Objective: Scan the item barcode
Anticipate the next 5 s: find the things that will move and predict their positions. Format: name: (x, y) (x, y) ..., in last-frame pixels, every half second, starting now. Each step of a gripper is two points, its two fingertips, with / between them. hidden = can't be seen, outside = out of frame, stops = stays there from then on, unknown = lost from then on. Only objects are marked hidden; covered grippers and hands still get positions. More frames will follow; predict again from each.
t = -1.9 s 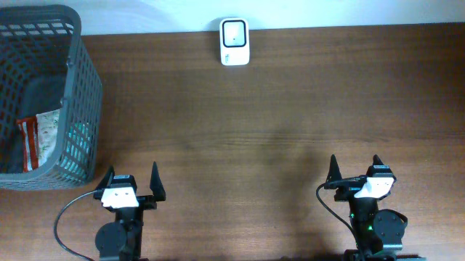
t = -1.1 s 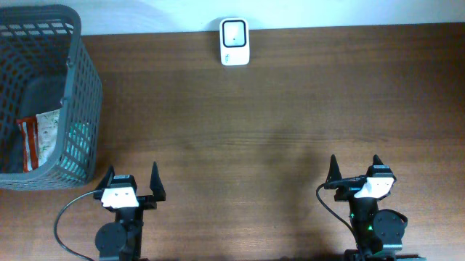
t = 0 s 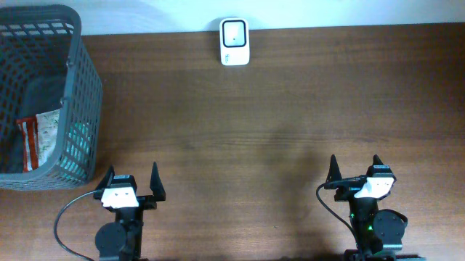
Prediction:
white tube with gold cap: (48, 139) (48, 139) (48, 139) (48, 139) (48, 139) (48, 139) (48, 139) (48, 139) (48, 139) (46, 135) (6, 30)
robot's left gripper: (114, 168)/(153, 165) (114, 168)/(153, 165) (118, 170)/(170, 187) outside/(74, 51) outside outside/(23, 108) (8, 122)/(48, 117) (32, 141)/(65, 136) (44, 155)/(61, 151) (51, 148)/(52, 147) outside/(0, 19)

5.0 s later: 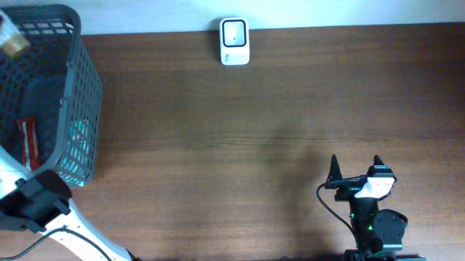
white tube with gold cap: (6, 30) (114, 7) (234, 65) (256, 100) (257, 104) stops
teal soft pouch: (74, 156) (74, 156) (74, 156) (74, 156) (74, 156) (74, 156) (74, 156) (56, 105) (38, 54) (70, 18) (203, 84)
robot's left gripper: outside/(0, 19) outside (233, 64)/(235, 64) (254, 104)/(261, 103) (218, 53)/(240, 48) outside/(31, 16) (23, 131)/(55, 119) (59, 162)/(88, 150) (44, 128)/(45, 128) outside (225, 91)/(226, 91)

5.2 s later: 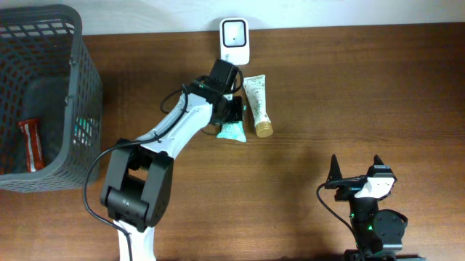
small teal tissue pack: (83, 131) hidden (83, 131) (83, 131) (56, 109) (12, 73) (101, 39) (225, 88) (242, 102) stops
robot's left gripper: (231, 114)/(238, 113) outside outside/(22, 61) (41, 126)/(69, 116) (78, 132)/(85, 129) (2, 70)/(2, 70) (116, 29)/(116, 29) (233, 95)/(236, 94) (167, 33)/(194, 24) outside (11, 145)/(38, 137)

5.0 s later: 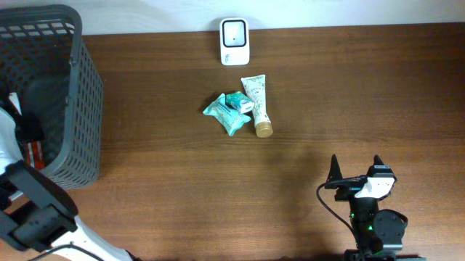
red snack bar: (32, 145) (35, 138) (73, 115) (178, 58) (202, 98) (200, 117) (200, 117) (200, 117) (200, 117) (200, 117) (195, 118)
robot's left gripper: (9, 145)/(36, 136) (27, 150)/(45, 144) (26, 77)/(26, 77) (163, 7)/(163, 7) (198, 107)/(199, 107) (159, 61)/(195, 51) (119, 43)/(161, 27) stops
robot's right gripper: (336, 156)/(374, 157) (336, 156)/(374, 157) (336, 156)/(374, 157) (336, 156)/(374, 157) (336, 156)/(374, 157) (336, 156)/(374, 157) (348, 155)/(388, 159) (321, 163)/(360, 144) (316, 77)/(350, 63) (245, 84)/(246, 84) (247, 99)/(247, 99)

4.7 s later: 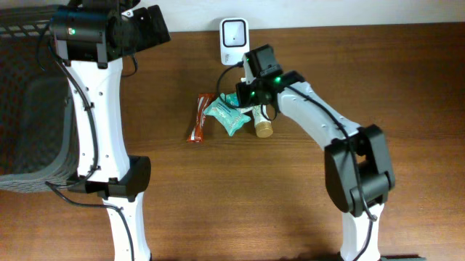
white tube with gold cap: (257, 104) (257, 104) (257, 104) (249, 82) (235, 45) (270, 34) (422, 92) (455, 110) (453, 114) (450, 118) (449, 119)
teal soft pouch: (227, 115) (215, 121) (204, 127) (199, 130) stops
small teal tissue pack: (240, 102) (229, 109) (219, 117) (215, 120) (215, 120) (215, 120) (215, 120) (215, 120) (215, 120) (215, 120) (226, 102)
red snack bar: (200, 117) (190, 118) (181, 119) (177, 119) stops
robot's right gripper: (244, 95)/(244, 95) (226, 115)/(226, 115) (242, 101)/(273, 92) (256, 107)/(257, 107) (234, 46)/(235, 46) (259, 42)/(259, 42) (459, 82)/(459, 82) (464, 112)/outside (372, 54)/(386, 65) (216, 108)/(228, 103) (215, 119)/(216, 118)

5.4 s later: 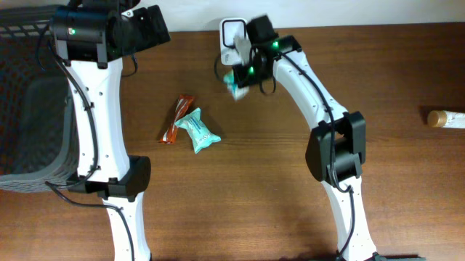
teal soft pouch: (198, 130) (198, 130) (198, 130) (198, 130) (198, 130) (202, 130) (207, 129) (231, 38) (280, 30) (439, 113) (456, 140)
small teal tissue pack: (236, 85) hidden hidden (439, 102) (442, 100) (442, 100) (442, 100) (442, 100) (442, 100) hidden (442, 100)
robot's right gripper: (237, 83)/(238, 83) (239, 31)/(239, 30) (366, 41)/(366, 41) (435, 81)/(451, 97) (282, 71)/(300, 73) (189, 128)/(203, 116) (203, 126)/(211, 122) (232, 34)/(232, 34) (300, 24)/(300, 24) outside (464, 115)/outside

